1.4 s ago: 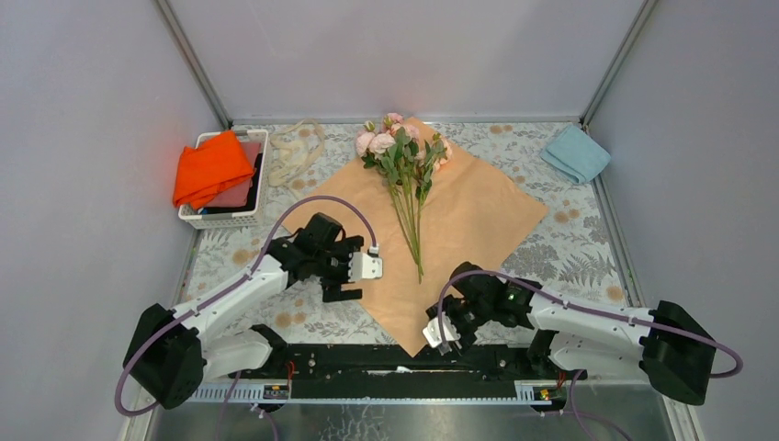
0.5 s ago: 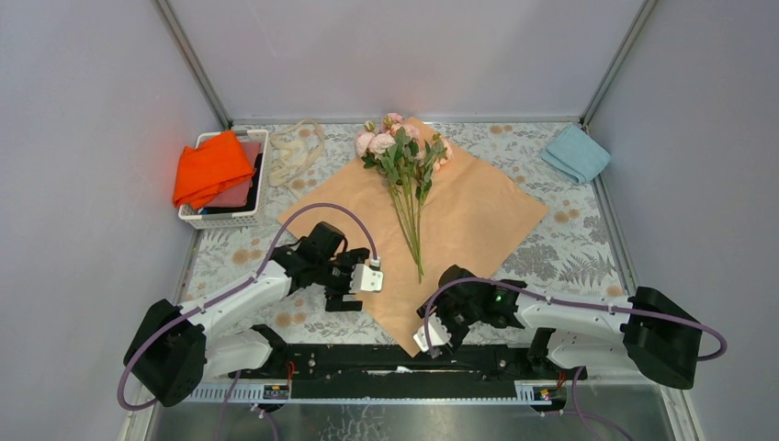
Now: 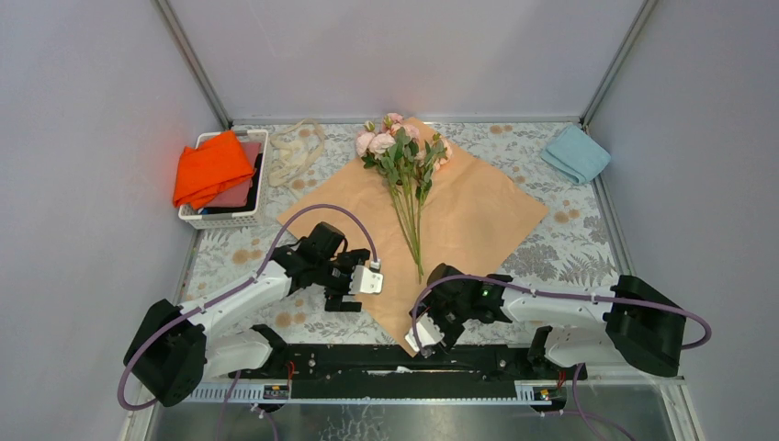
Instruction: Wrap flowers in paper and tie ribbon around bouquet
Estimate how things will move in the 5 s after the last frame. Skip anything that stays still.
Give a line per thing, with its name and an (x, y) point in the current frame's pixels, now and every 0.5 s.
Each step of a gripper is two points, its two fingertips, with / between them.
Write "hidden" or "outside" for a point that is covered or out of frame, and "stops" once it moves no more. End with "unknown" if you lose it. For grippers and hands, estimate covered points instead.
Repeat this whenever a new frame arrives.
robot's left gripper: (362, 273)/(356, 307) (371, 280)/(363, 315) (376, 276)/(370, 309) (381, 292)/(381, 292) (385, 295)/(385, 295) (385, 294)/(385, 294) (382, 295)/(382, 295) (384, 279)/(379, 308) (395, 292)/(395, 292) (390, 262)/(390, 262) (393, 250)/(393, 250)
robot's right gripper: (436, 333)/(419, 313) (426, 321)/(424, 318) (426, 320)/(425, 318) (433, 317)/(430, 309) (428, 326)/(423, 289) (437, 321)/(435, 286) (432, 302)/(432, 290) (429, 298)/(429, 295) (429, 292)/(430, 287) (433, 266)/(441, 254) (426, 244)/(429, 241)

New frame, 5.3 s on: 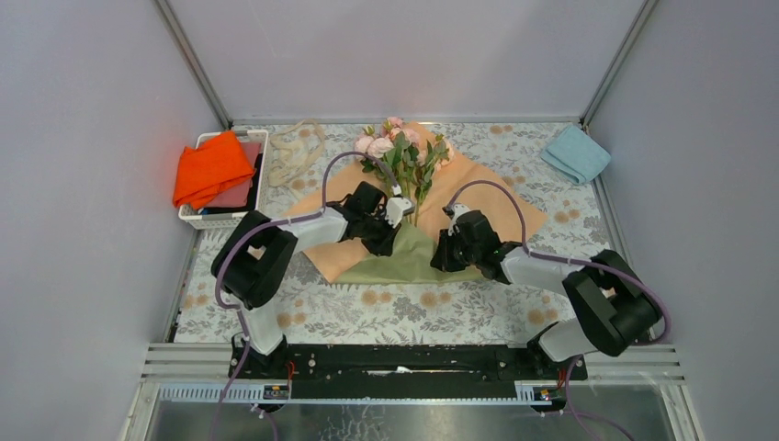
robot's left gripper: (389, 251)/(390, 251) (400, 241)/(403, 246) (392, 277)/(392, 277) (363, 279)/(363, 279) (316, 277)/(316, 277) (395, 266)/(395, 266) (391, 273)/(391, 273) (390, 272)/(390, 272) (390, 272)/(390, 272) (390, 272)/(390, 272) (396, 264)/(398, 267)
robot's right gripper: (432, 262)/(432, 262) (436, 264)/(436, 264) (436, 264)/(437, 264) (438, 263)/(438, 263) (439, 262)/(440, 262) (439, 263)/(440, 263) (430, 274)/(430, 274) (481, 277)/(481, 277) (471, 266)/(485, 274) (453, 274)/(465, 287) (460, 276)/(460, 276)

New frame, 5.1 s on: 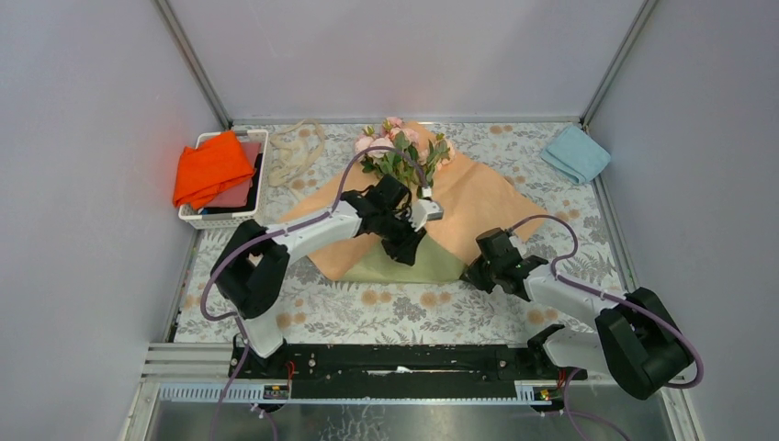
orange and green wrapping paper: (410, 216) (410, 216) (410, 216) (404, 211) (398, 206) (395, 204) (392, 203) (386, 205) (372, 205) (367, 202) (365, 202)
robot's left gripper: (411, 258)/(413, 263) (427, 266)/(429, 269) (427, 266)/(429, 269) (424, 261)/(426, 264) (417, 253)/(421, 257) (418, 252)/(422, 257) (381, 219)/(397, 229) (378, 249)/(380, 250) (382, 247)/(382, 247) (376, 242)/(379, 243) (318, 185)/(335, 185)
robot's right gripper: (462, 276)/(462, 276) (461, 273)/(464, 275) (454, 275)/(456, 276) (446, 262)/(446, 262) (434, 256)/(434, 256) (431, 259)/(431, 259) (429, 254)/(429, 254) (426, 250)/(426, 250) (410, 246)/(410, 246) (399, 257)/(399, 257) (399, 259)/(399, 259)

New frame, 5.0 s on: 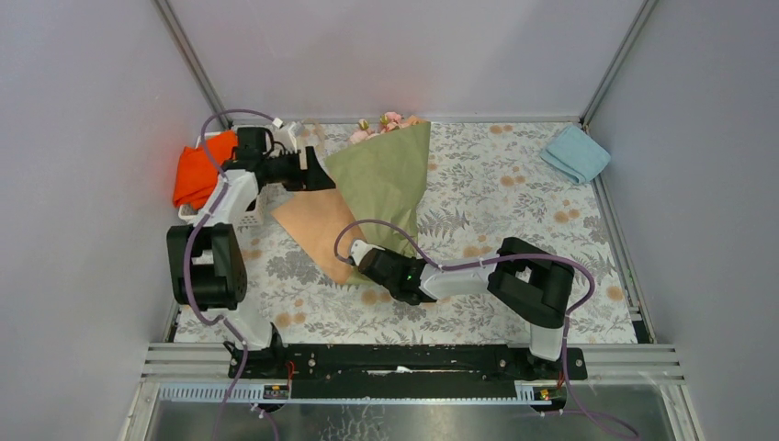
orange and green wrapping paper: (365, 202) (365, 202) (367, 202) (368, 204) (368, 206) (369, 207) (369, 207) (369, 207) (370, 208) (376, 218) (379, 222)
bunch of pink flowers: (391, 177) (391, 177) (391, 177) (390, 177) (388, 178) (387, 179) (387, 178) (387, 178) (388, 179) (395, 189) (397, 192)
robot's left gripper: (318, 184)/(335, 183) (343, 214)/(358, 201) (363, 208)/(363, 208) (360, 223)/(360, 223) (359, 222)/(359, 222) (357, 221)/(357, 221) (356, 221)/(356, 221) (356, 221)/(356, 221) (356, 222)/(356, 222) (361, 231)/(361, 231) (357, 234)/(357, 234)
robot's right gripper: (399, 259)/(399, 259) (399, 259)/(399, 259) (399, 262)/(401, 258) (386, 283)/(393, 261) (405, 264)/(405, 264) (426, 284)/(426, 284) (406, 213)/(406, 213) (444, 205)/(448, 206) (417, 238)/(426, 241) (423, 268)/(423, 268) (437, 236)/(454, 245)

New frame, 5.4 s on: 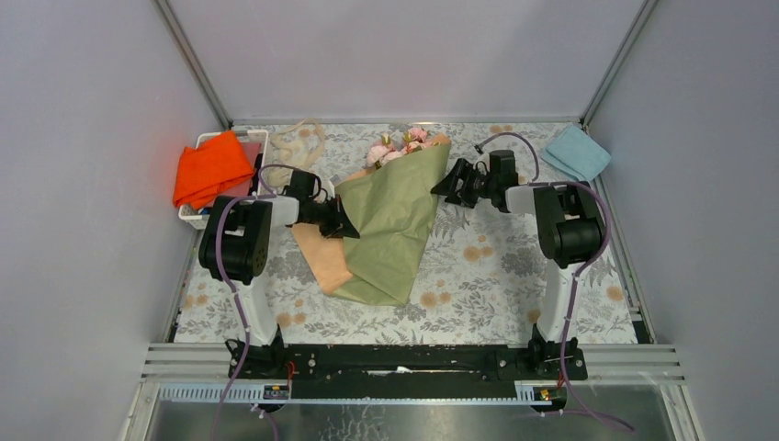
robot's left gripper: (358, 234)/(358, 234) (359, 233)/(359, 233) (360, 232)/(360, 232) (360, 232)/(360, 232) (360, 232)/(360, 232) (359, 232)/(359, 232) (358, 233)/(358, 233) (346, 228)/(361, 222) (273, 231)/(300, 219) (300, 235)/(318, 220) (321, 230)/(321, 230)
robot's right gripper: (432, 191)/(445, 199) (437, 186)/(437, 186) (452, 184)/(453, 185) (432, 215)/(432, 215) (439, 206)/(439, 206) (422, 207)/(422, 207) (399, 216)/(399, 216) (386, 269)/(386, 269) stops

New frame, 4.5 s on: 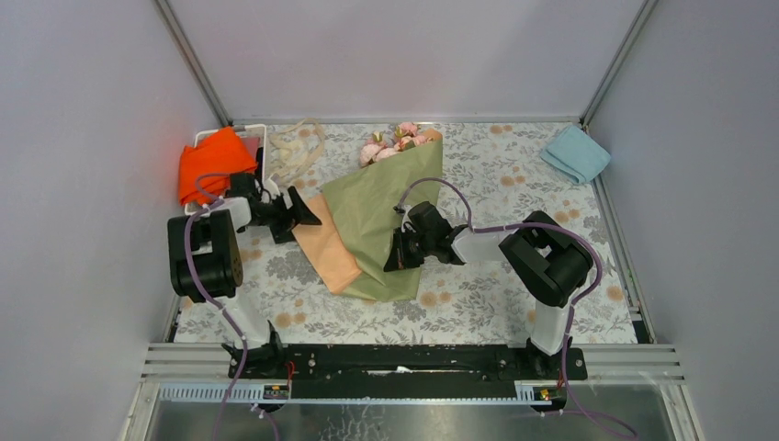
orange and green wrapping paper: (372, 217) (386, 215) (400, 214) (406, 213) (407, 213) (409, 212) stops
robot's left gripper: (301, 235)/(319, 221) (322, 228)/(322, 228) (387, 209)/(387, 209) (401, 215)/(401, 215) (400, 223)/(400, 223) (412, 219)/(412, 219) (431, 213)/(431, 213) (427, 219)/(427, 219) (426, 218)/(428, 218) (422, 178)/(432, 188) (412, 259)/(413, 263)
robot's right gripper: (386, 269)/(386, 269) (385, 268)/(385, 268) (381, 267)/(381, 267) (394, 267)/(394, 267) (423, 250)/(428, 252) (428, 226)/(428, 226) (426, 232)/(426, 232) (437, 232)/(450, 233) (433, 247)/(434, 248) (437, 249)/(437, 249) (439, 249)/(439, 249)

